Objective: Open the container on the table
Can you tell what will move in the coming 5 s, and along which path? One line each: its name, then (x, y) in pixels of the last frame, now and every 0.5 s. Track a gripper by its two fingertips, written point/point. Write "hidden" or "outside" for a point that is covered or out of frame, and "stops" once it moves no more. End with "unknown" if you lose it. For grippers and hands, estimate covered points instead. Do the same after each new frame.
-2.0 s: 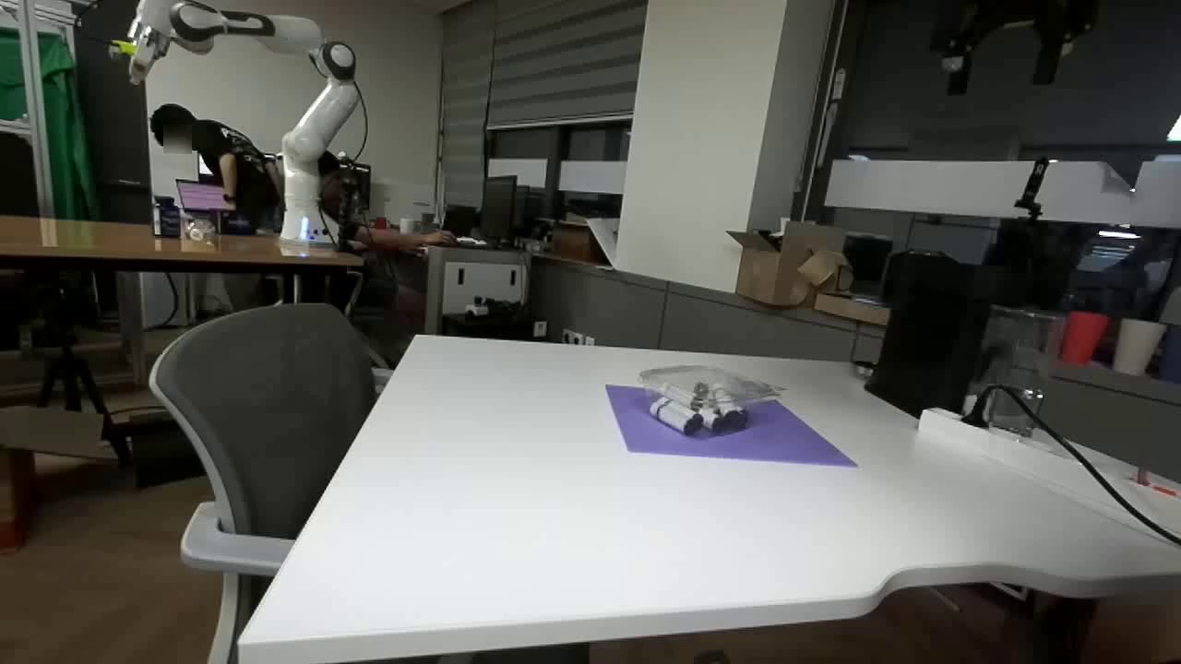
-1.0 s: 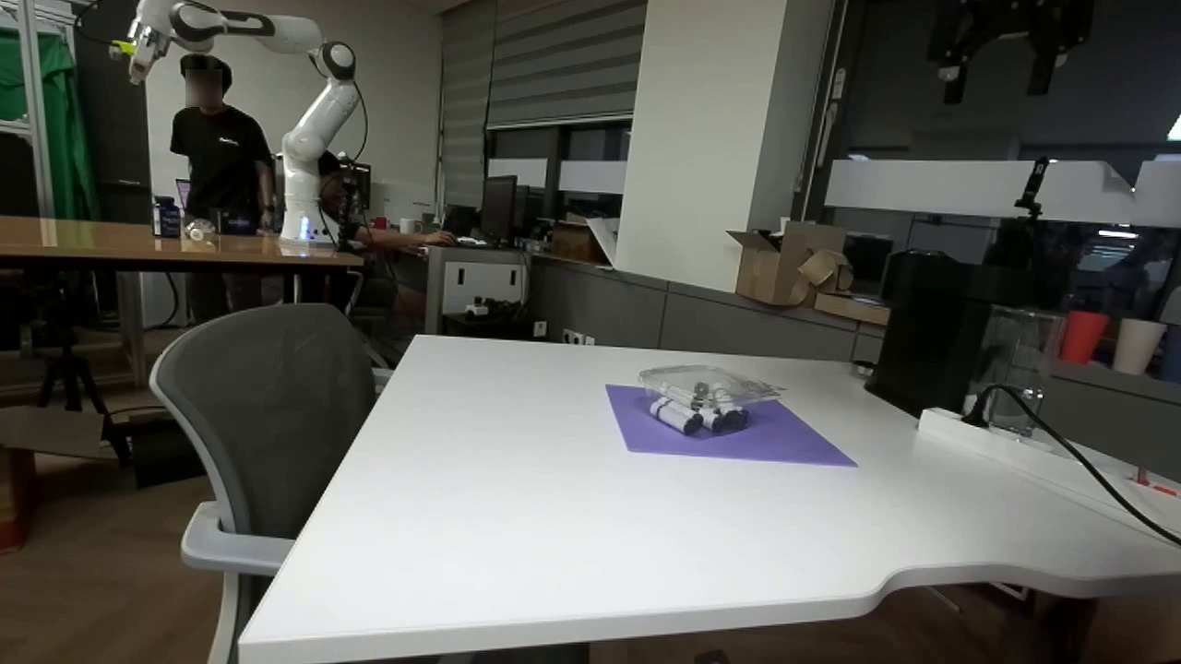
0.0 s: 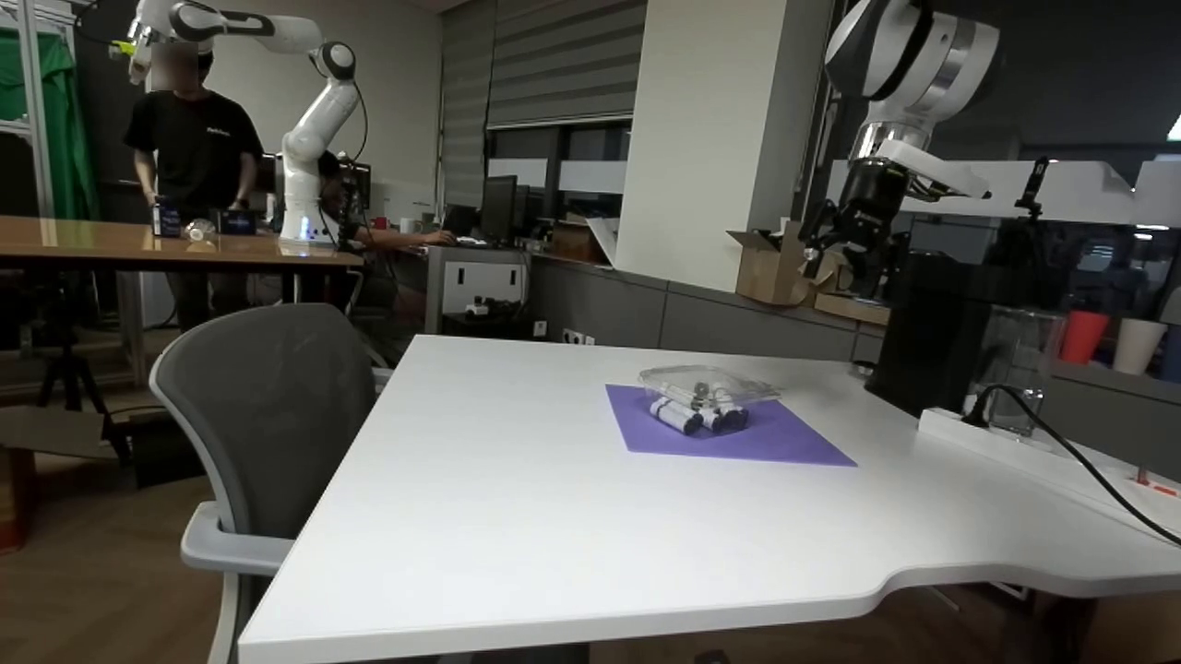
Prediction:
gripper: (863, 297)/(812, 279) (864, 295)/(813, 276) (862, 325)/(816, 305) (838, 373)/(793, 353) (814, 396)/(770, 372) (797, 394)/(754, 366) (784, 390)/(742, 360) (773, 381)/(732, 348) (750, 324)/(716, 287) (738, 321)/(703, 281) (796, 356)/(749, 328)

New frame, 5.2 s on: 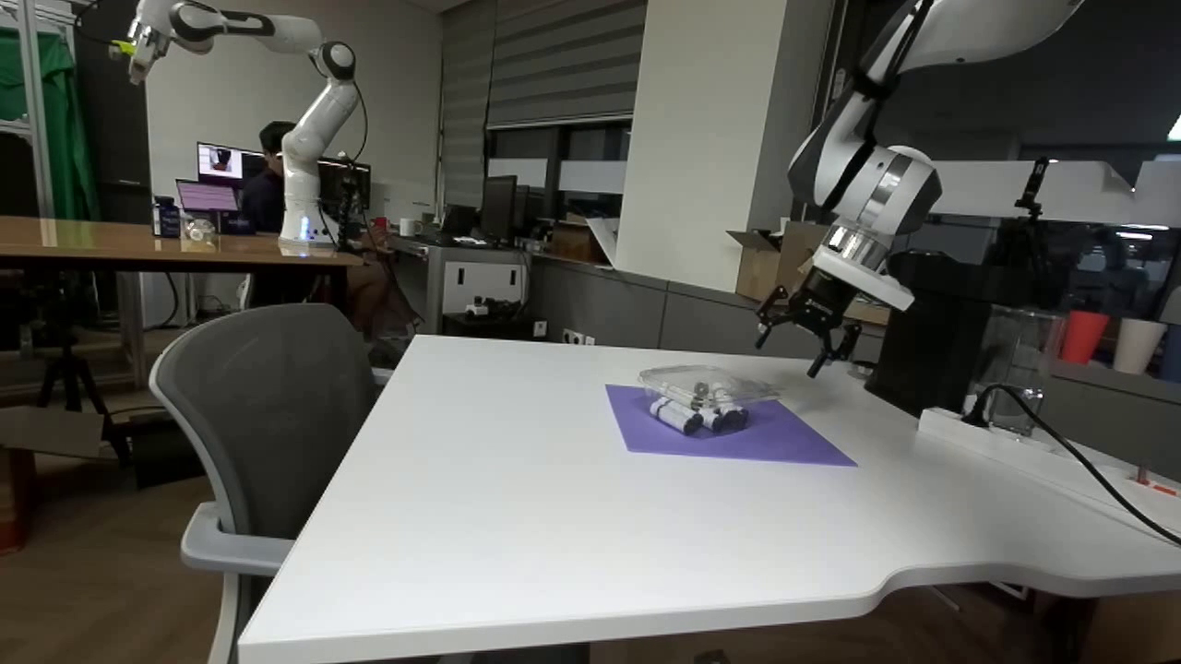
clear plastic hinged container: (705, 395) (705, 395) (705, 395) (704, 390) (696, 385) (685, 378) (675, 372) (675, 389) stops
gripper: (809, 375)/(761, 349) (797, 398)/(749, 370) (782, 392)/(735, 362) (768, 380)/(726, 346) (741, 358)/(704, 319) (695, 331)/(664, 289) (674, 312)/(646, 270) (680, 275)/(655, 232) (693, 303)/(655, 265) (774, 382)/(719, 351) (840, 356)/(782, 344)

